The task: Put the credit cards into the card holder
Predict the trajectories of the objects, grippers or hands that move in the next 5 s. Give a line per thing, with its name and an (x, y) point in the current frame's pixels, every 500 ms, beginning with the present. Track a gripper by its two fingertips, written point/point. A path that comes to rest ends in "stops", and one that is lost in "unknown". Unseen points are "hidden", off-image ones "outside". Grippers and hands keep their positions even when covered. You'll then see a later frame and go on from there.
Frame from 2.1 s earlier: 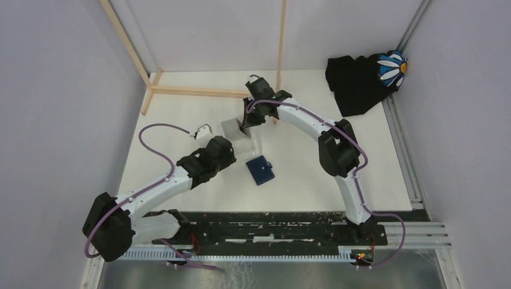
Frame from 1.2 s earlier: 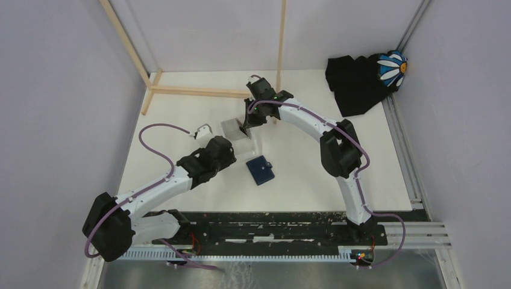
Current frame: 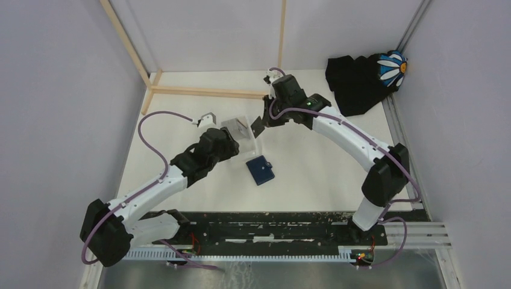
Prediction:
black credit card: (257, 127) (258, 157) (259, 177) (261, 178) (260, 171) (257, 162) (256, 159) (257, 157) (259, 157) (272, 166) (271, 173)
robot's left gripper: (226, 148)/(238, 144) (247, 154)/(256, 156) (257, 168)/(260, 170) (260, 170)/(260, 170) (259, 161)/(259, 161) (253, 155)/(253, 155) (251, 152)/(251, 152) (253, 151)/(253, 151) (246, 158)/(249, 154) (244, 171)/(247, 169) (243, 175)/(244, 174)
robot's right gripper: (262, 123)/(262, 123) (269, 159)/(269, 159) (264, 167)/(264, 167) (266, 165)/(267, 165) (266, 159)/(270, 159) (267, 157)/(272, 158) (262, 155)/(266, 157) (259, 155)/(261, 156) (259, 157)/(259, 157) (273, 158)/(273, 158) (269, 167)/(269, 167)

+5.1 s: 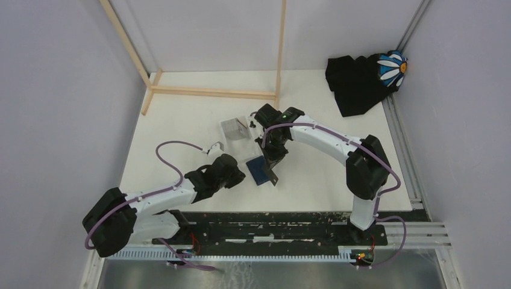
black credit card: (271, 174) (269, 169) (272, 163) (272, 161) (272, 164) stops
robot's right gripper: (269, 168)/(269, 168) (267, 164)/(267, 164) (273, 157)/(273, 157) (271, 155)/(271, 155) (272, 158)/(272, 158) stops

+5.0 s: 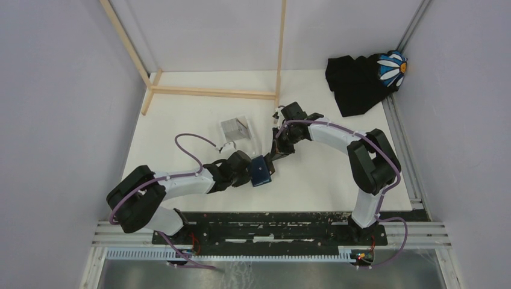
black credit card: (269, 164) (268, 165) (267, 163) (271, 165) (277, 168) (272, 178) (272, 180) (272, 180) (272, 178) (273, 172) (273, 173)
blue card holder wallet: (260, 171) (261, 171) (268, 170) (276, 171) (284, 172) (274, 180) (270, 181) stops
robot's left gripper: (249, 177)/(249, 177) (250, 178)/(250, 178) (255, 177)/(255, 177) (268, 174)/(268, 174) (274, 177)/(274, 177) (258, 187)/(258, 187) (248, 184)/(248, 184) (264, 174)/(264, 174) (260, 182)/(260, 182) stops
robot's right gripper: (269, 160)/(269, 160) (269, 161)/(269, 161) (267, 159)/(267, 159) (271, 159)/(271, 159) (275, 165)/(275, 165) (272, 172)/(272, 172) (272, 173)/(272, 173) (272, 173)/(272, 173) (270, 173)/(270, 173) (273, 166)/(273, 166) (274, 166)/(274, 166)

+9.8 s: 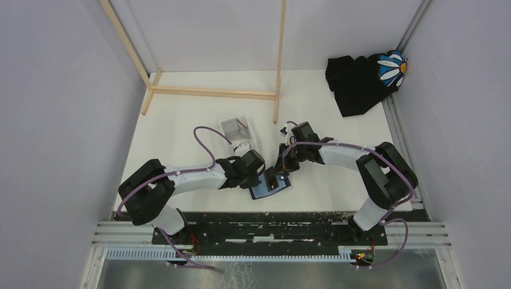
robot's left gripper: (257, 183)/(257, 183) (257, 183)/(257, 183) (257, 183)/(257, 183) (256, 183)/(256, 183) (248, 184)/(249, 184) (243, 189)/(243, 189) (245, 190)/(246, 190) (246, 190)/(246, 190) (250, 189)/(250, 189) (250, 189)/(251, 189) (239, 180)/(245, 178)
robot's right gripper: (272, 174)/(272, 174) (271, 175)/(271, 175) (271, 177)/(271, 177) (270, 178)/(270, 178) (271, 179)/(271, 179) (271, 179)/(271, 179) (269, 180)/(269, 180) (263, 181)/(263, 181) (265, 180)/(268, 179) (272, 177)/(277, 176) (271, 149)/(278, 147)

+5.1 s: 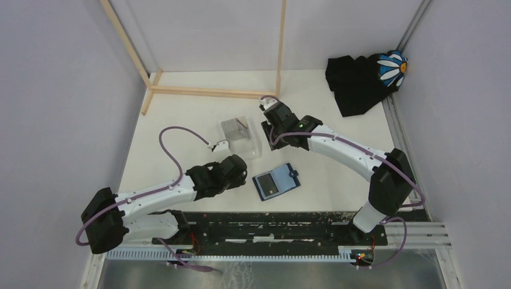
robot's left gripper: (236, 178)/(244, 176) (221, 174)/(238, 169) (215, 174)/(235, 165) (210, 176)/(228, 166) (209, 176)/(227, 166) (210, 175)/(227, 165) stops
robot's right gripper: (271, 144)/(277, 141) (251, 127)/(272, 118) (242, 117)/(263, 108) (231, 124)/(246, 117) (232, 127)/(245, 123) (234, 129)/(245, 127) (234, 128)/(239, 128) (234, 127)/(238, 127) (235, 124)/(237, 124) (232, 126)/(243, 125) (233, 129)/(241, 129)

